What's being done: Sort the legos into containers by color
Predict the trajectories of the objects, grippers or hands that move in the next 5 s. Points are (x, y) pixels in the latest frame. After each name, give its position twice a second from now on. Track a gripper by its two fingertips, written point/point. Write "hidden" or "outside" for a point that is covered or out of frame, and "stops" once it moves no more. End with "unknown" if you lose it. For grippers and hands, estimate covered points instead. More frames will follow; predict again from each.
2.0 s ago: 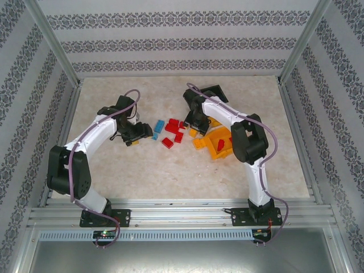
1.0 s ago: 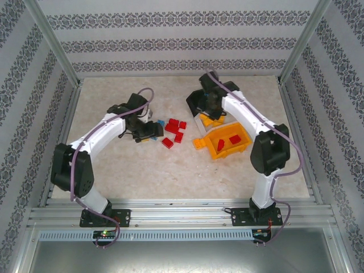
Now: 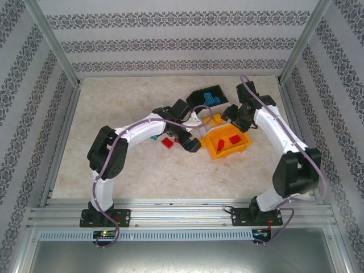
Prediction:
yellow lego brick: (197, 143) hidden hidden hidden hidden (207, 111) (209, 117) (211, 122) stops
robot's left gripper: (186, 136)/(197, 148) (194, 135)/(201, 149) (197, 139)/(201, 149) (196, 142)/(199, 149) (189, 133)/(193, 138) (203, 108)/(209, 108) (205, 109)/(218, 110) (188, 134)/(196, 145) (199, 139)/(203, 155) (200, 135)/(205, 149) (200, 140)/(202, 148)
robot's right gripper: (225, 120)/(236, 127) (232, 126)/(243, 134) (233, 126)/(243, 135) (233, 125)/(242, 133) (230, 128)/(239, 137) (230, 129)/(239, 138) (230, 133)/(240, 142) (230, 137)/(240, 146) (237, 136)/(247, 146) stops

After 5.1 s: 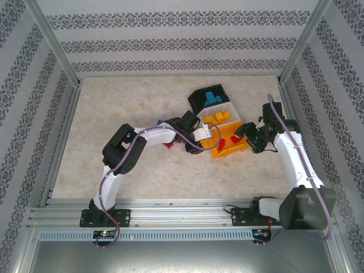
yellow lego brick: (204, 142) (203, 142) (203, 142) hidden hidden hidden hidden (211, 123) (212, 121) hidden hidden
robot's left gripper: (198, 141)/(201, 149) (191, 137)/(196, 152) (200, 134)/(206, 149) (201, 138)/(206, 150) (202, 141)/(204, 147) (191, 139)/(194, 144) (209, 107)/(214, 113) (208, 107)/(220, 118) (150, 108)/(168, 111) (129, 135)/(149, 135) (125, 137)/(144, 134)
robot's right gripper: (237, 136)/(246, 146) (236, 134)/(245, 143) (236, 134)/(245, 144) (238, 133)/(247, 143) (237, 134)/(247, 144) (237, 135)/(246, 145) (237, 135)/(245, 145) (236, 135)/(245, 145) (198, 131)/(210, 136) (173, 132)/(185, 134) (174, 137)/(186, 139)

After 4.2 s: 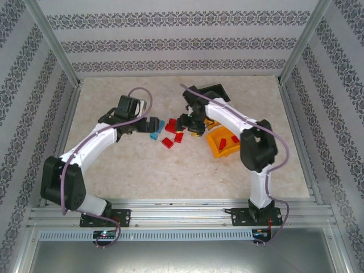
small red lego brick: (179, 137) (180, 137) (181, 138) (186, 137) (215, 138) (228, 143) (227, 146) (227, 146) (230, 146) stops
red lego brick: (167, 143) (167, 143) (167, 143) (167, 143) (167, 143) (167, 143) (173, 139) (184, 134) (217, 131) (233, 139) (235, 141)
robot's left gripper: (137, 123)/(156, 124) (125, 137)/(144, 135) (127, 138)/(146, 135) (136, 145)/(154, 139) (159, 143)/(176, 138) (159, 145)/(175, 141) (160, 146)/(167, 145) (177, 137)/(182, 136) (218, 132)/(223, 131) (221, 133)/(230, 131) (179, 127)/(190, 126)
robot's right gripper: (180, 132)/(192, 135) (173, 134)/(186, 136) (175, 138)/(185, 139) (182, 138)/(187, 139) (222, 135)/(227, 138) (225, 132)/(235, 137) (219, 130)/(230, 135) (226, 130)/(236, 136) (242, 127)/(252, 135) (240, 126)/(249, 134) (223, 125)/(233, 132)

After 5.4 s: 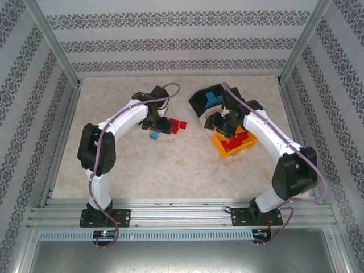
small blue lego brick: (154, 136) (154, 136) (154, 136) hidden hidden hidden hidden (202, 104) stops
robot's left gripper: (152, 129)/(167, 132) (147, 134)/(160, 137) (148, 138)/(157, 140) (150, 139)/(156, 140) (155, 133)/(161, 133) (182, 108)/(186, 105) (201, 95)/(204, 91) (200, 100)/(206, 93) (171, 110)/(183, 109) (148, 128)/(160, 129) (150, 130)/(162, 132)
robot's right gripper: (208, 128)/(218, 134) (208, 128)/(218, 134) (207, 126)/(217, 132) (205, 125)/(215, 130) (216, 124)/(225, 131) (231, 125)/(240, 133) (237, 125)/(246, 134) (235, 127)/(244, 135) (220, 130)/(230, 136) (209, 127)/(219, 133) (211, 129)/(221, 135)

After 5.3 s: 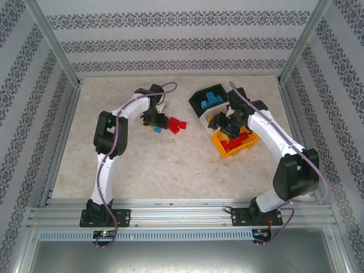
long blue lego brick: (159, 127) (157, 127) (151, 130) (155, 121) (160, 111) (174, 102) (192, 95) (203, 94) (207, 98) (208, 99) (209, 100)
robot's left gripper: (153, 127)/(163, 129) (154, 127)/(160, 128) (149, 131)/(154, 129) (157, 121)/(160, 117) (159, 115)/(162, 110) (176, 97)/(179, 93) (194, 94)/(198, 90) (202, 94)/(206, 90) (206, 97)/(209, 92) stops
robot's right gripper: (211, 129)/(221, 135) (210, 126)/(221, 133) (210, 125)/(220, 132) (209, 125)/(219, 132) (209, 125)/(219, 132) (215, 128)/(230, 139) (222, 127)/(236, 140) (227, 128)/(240, 141) (227, 134)/(241, 147) stops

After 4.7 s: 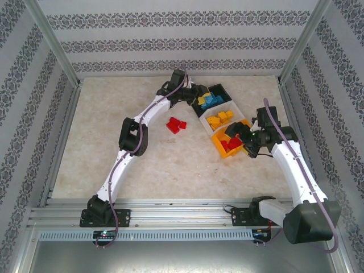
long red lego brick: (173, 128) (173, 128) (173, 128) (173, 128) (173, 128) (172, 128) (171, 129) (171, 133) (171, 138) (187, 134) (216, 129)
robot's left gripper: (206, 99)/(209, 94) (205, 100)/(209, 92) (199, 105)/(206, 98) (165, 114)/(177, 112) (162, 127)/(175, 127) (164, 123)/(178, 129) (165, 125)/(178, 132) (165, 127)/(175, 132) (160, 140)/(171, 142) (183, 134)/(193, 130) (217, 129)/(225, 124)
robot's right gripper: (227, 135)/(241, 148) (227, 135)/(241, 149) (223, 133)/(238, 147) (200, 135)/(217, 146) (197, 134)/(214, 144) (205, 135)/(222, 146) (207, 135)/(223, 146) (203, 134)/(219, 145) (202, 132)/(218, 143) (224, 120)/(238, 134) (232, 121)/(247, 136)

